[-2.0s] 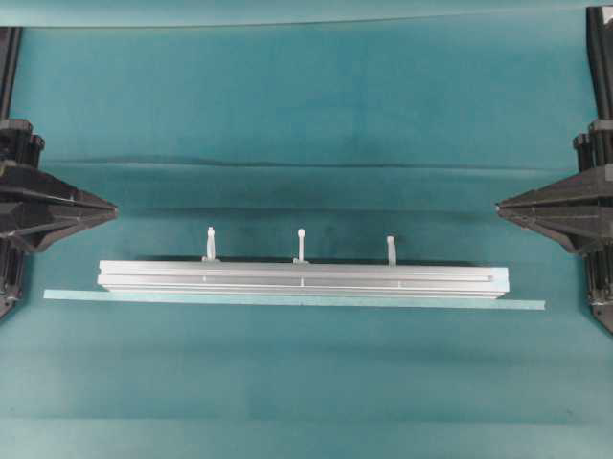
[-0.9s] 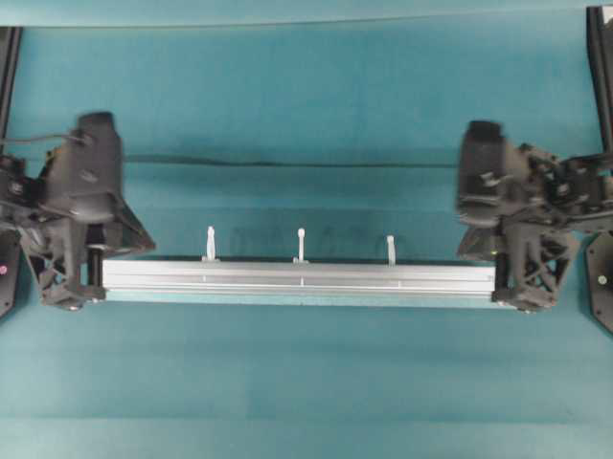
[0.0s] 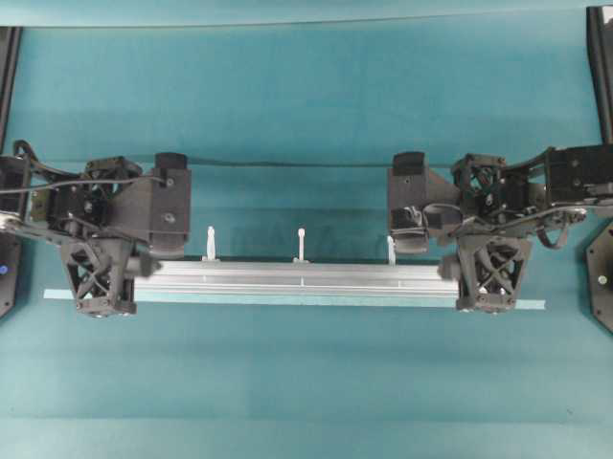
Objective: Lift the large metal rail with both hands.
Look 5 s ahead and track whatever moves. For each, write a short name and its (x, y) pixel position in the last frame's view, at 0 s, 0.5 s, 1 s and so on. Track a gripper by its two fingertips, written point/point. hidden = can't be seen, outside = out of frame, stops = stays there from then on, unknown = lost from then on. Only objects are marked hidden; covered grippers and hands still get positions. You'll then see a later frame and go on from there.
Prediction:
large silver metal rail: (303, 279) (303, 279) (303, 279) (303, 279) (303, 279) (304, 278) (307, 268) (310, 246) (317, 224) (323, 207) (327, 193)
left gripper: (169, 244)/(162, 268) (185, 241)/(179, 291) (199, 246)/(192, 296) (205, 250)/(198, 299) (204, 263)/(199, 291) (203, 261)/(198, 290) (195, 250)/(190, 280) (177, 224)/(173, 257) (170, 199)/(165, 237) (163, 179)/(158, 221) (157, 163)/(151, 209)
right gripper: (437, 249)/(439, 272) (429, 251)/(435, 303) (417, 256)/(421, 307) (411, 258)/(415, 310) (409, 266)/(412, 294) (411, 264)/(414, 292) (423, 253)/(426, 284) (448, 228)/(452, 263) (476, 205)/(480, 244) (493, 187)/(498, 232) (504, 174)/(508, 224)

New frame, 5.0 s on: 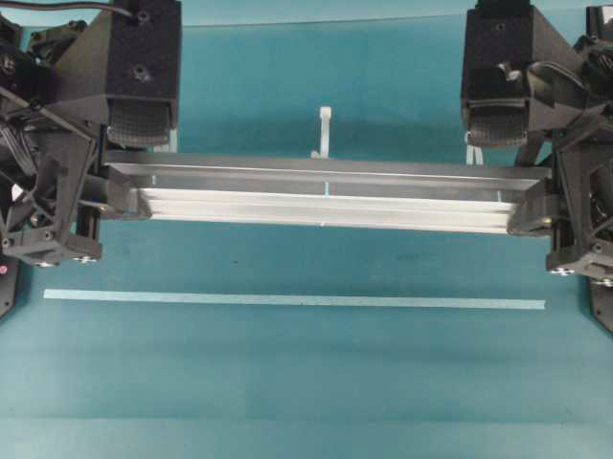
large silver metal rail: (327, 192) (325, 210) (318, 228) (312, 246) (308, 264) (305, 276) (304, 279) stops
left gripper: (156, 163)/(150, 208) (173, 183)/(166, 223) (186, 206)/(181, 242) (193, 227)/(189, 261) (196, 247)/(192, 278) (199, 259)/(195, 288) stops
right gripper: (505, 173)/(509, 224) (484, 193)/(489, 235) (458, 212)/(462, 249) (438, 231)/(442, 265) (424, 250)/(428, 282) (415, 262)/(419, 292) (413, 265)/(416, 294) stops

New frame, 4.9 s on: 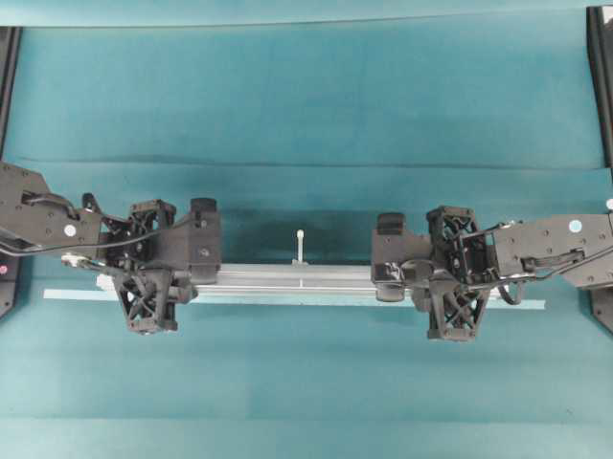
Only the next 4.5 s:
left gripper: (199, 263)/(196, 292) (199, 261)/(196, 293) (191, 246)/(188, 297) (181, 233)/(177, 298) (158, 225)/(155, 283) (134, 209)/(129, 271) (106, 190)/(99, 256) (84, 175)/(75, 244) stops
right gripper: (411, 267)/(413, 296) (417, 256)/(422, 309) (411, 247)/(414, 307) (409, 235)/(409, 297) (432, 201)/(428, 259) (474, 177)/(471, 239) (504, 165)/(503, 230) (529, 156)/(530, 223) (529, 160)/(530, 225) (530, 162)/(530, 227)

